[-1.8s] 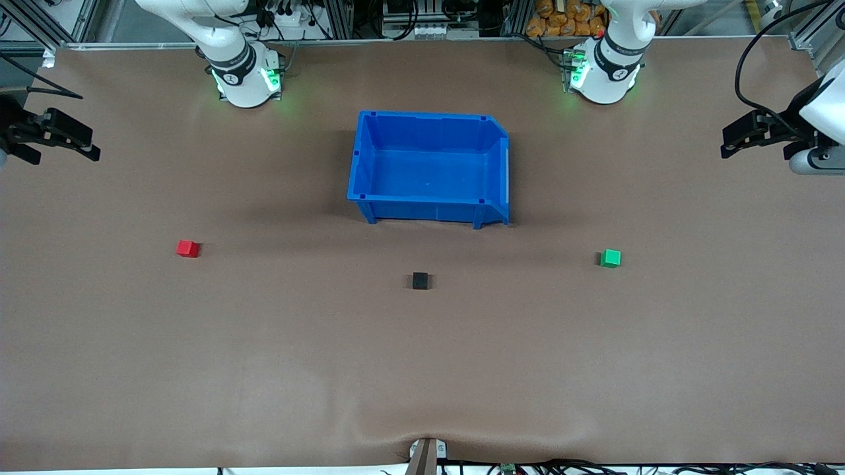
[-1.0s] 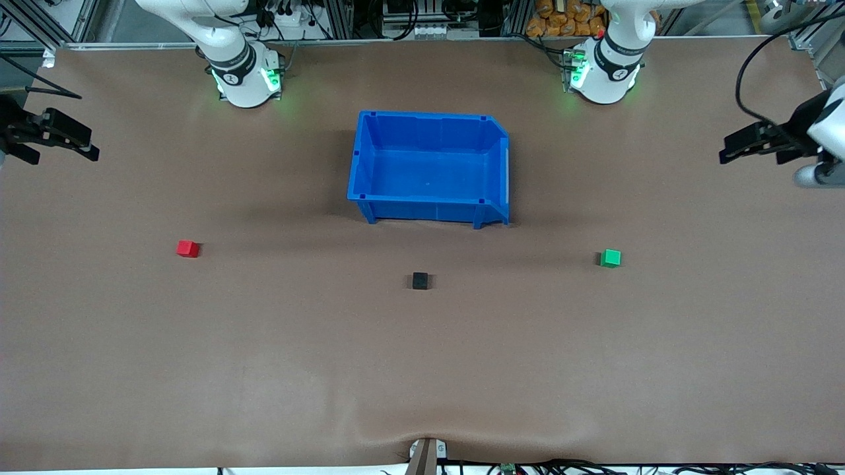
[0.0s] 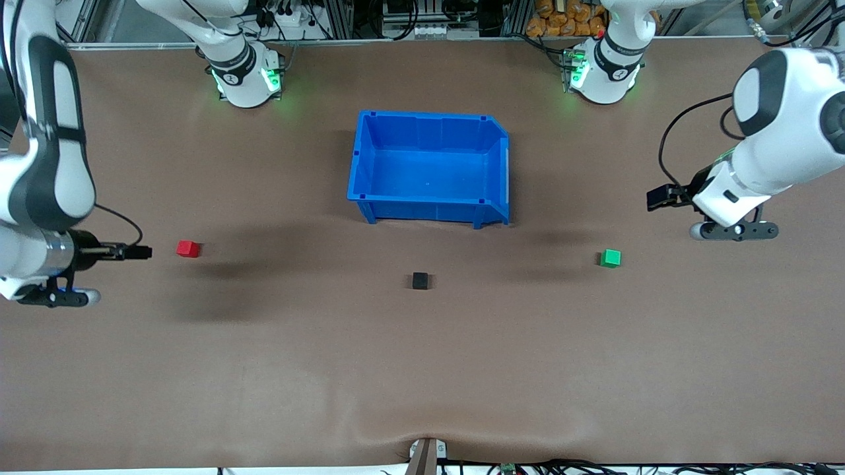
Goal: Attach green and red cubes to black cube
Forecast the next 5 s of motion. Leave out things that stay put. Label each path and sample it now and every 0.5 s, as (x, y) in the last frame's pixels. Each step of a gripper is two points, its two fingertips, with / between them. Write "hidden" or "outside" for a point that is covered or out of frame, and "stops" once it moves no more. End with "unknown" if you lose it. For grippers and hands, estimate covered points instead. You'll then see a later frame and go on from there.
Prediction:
red cube: (189, 248) (189, 248) (189, 248) (190, 247) (194, 246) (228, 259) (295, 279) (342, 281) (389, 283) (402, 281) (408, 279)
green cube: (610, 259) (610, 259) (610, 259) (610, 259) (610, 259) (610, 259) hidden hidden (471, 284) (469, 280) (466, 275)
robot's left gripper: (653, 210)/(697, 209) (635, 231)/(674, 231) (618, 254)/(654, 253) (603, 261)/(637, 261) (597, 263)/(626, 265) (606, 276)/(620, 275) (587, 294)/(600, 287) (521, 286)/(527, 273) (477, 292)/(478, 277) (471, 295)/(471, 281) (471, 281)/(471, 266)
robot's right gripper: (109, 250)/(149, 251) (144, 264)/(178, 267) (175, 253)/(194, 255) (182, 251)/(203, 254) (190, 246)/(203, 248) (206, 256)/(217, 265) (302, 282)/(306, 297) (362, 294)/(362, 309) (390, 280)/(390, 294) (405, 273)/(405, 288) (385, 278)/(383, 311)

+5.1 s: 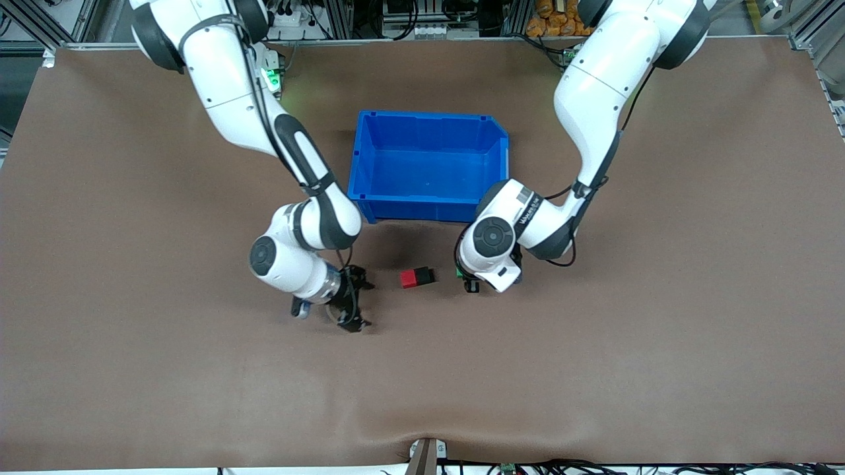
green cube: (463, 273) (452, 269) (441, 267) (439, 272) stops
robot's left gripper: (468, 275)/(468, 261) (457, 272)/(456, 257) (446, 270)/(444, 256) (444, 277)/(442, 263) (446, 286)/(443, 266) (458, 294)/(457, 258) (533, 307)/(539, 266) (618, 318)/(630, 276) (673, 295)/(697, 258) (662, 241)/(699, 216) (677, 219)/(724, 211)
robot's right gripper: (371, 289)/(368, 323) (297, 310)/(299, 348) (185, 267)/(210, 296) (85, 216)/(129, 226) (48, 162)/(96, 162) (25, 145)/(79, 145) (23, 145)/(78, 144) (24, 145)/(79, 144) (17, 143)/(74, 144) stops

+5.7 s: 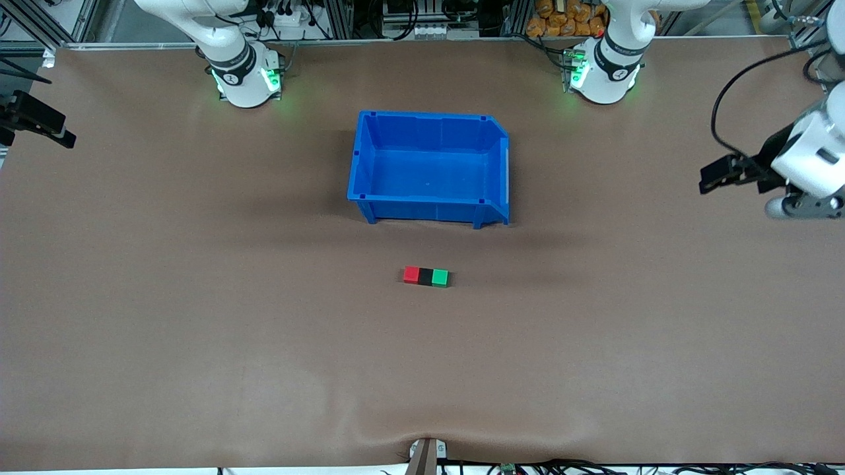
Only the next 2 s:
robot's left gripper: (706, 193)/(762, 191) (731, 140)/(791, 139) (728, 134)/(789, 135) (723, 138)/(782, 140) (724, 144)/(784, 147)

